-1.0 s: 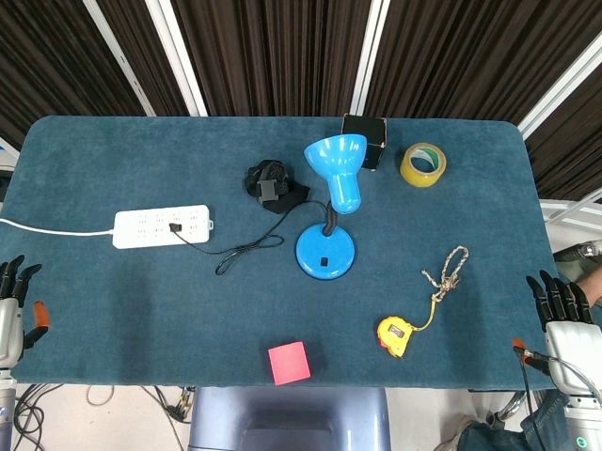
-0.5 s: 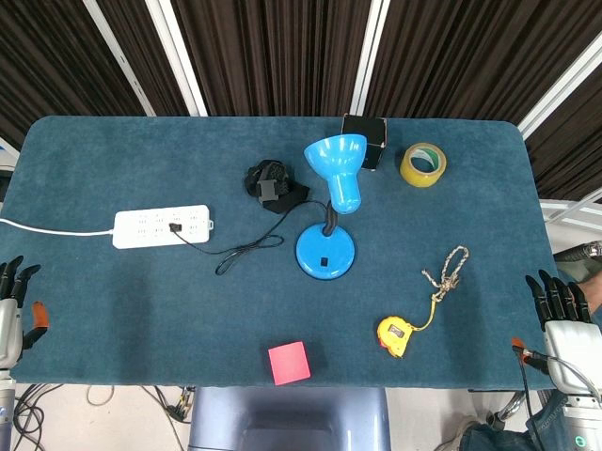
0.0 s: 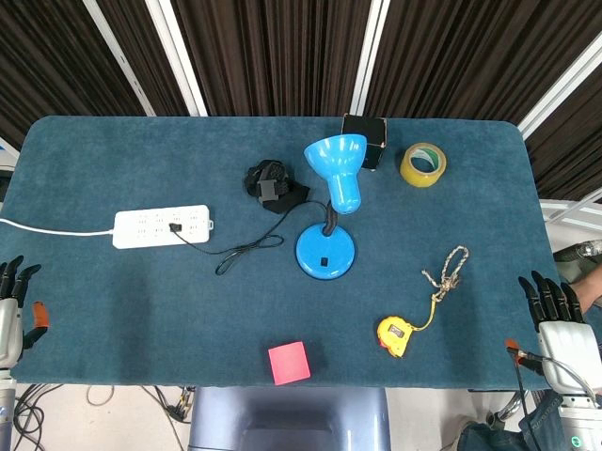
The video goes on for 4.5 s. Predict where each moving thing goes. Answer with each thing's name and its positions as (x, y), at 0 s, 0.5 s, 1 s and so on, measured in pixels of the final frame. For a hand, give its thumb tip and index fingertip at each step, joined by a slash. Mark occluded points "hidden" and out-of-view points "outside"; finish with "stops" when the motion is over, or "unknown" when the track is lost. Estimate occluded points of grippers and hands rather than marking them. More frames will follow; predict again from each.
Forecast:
right robot hand: (509, 340)/(520, 278) (463, 330)/(457, 273) (405, 291)/(389, 252) (356, 288)/(339, 254) (344, 292)/(325, 259) (341, 295)/(323, 261) (341, 298)/(323, 261) (341, 300)/(323, 263) (347, 297)/(330, 260) (381, 290)/(368, 249)

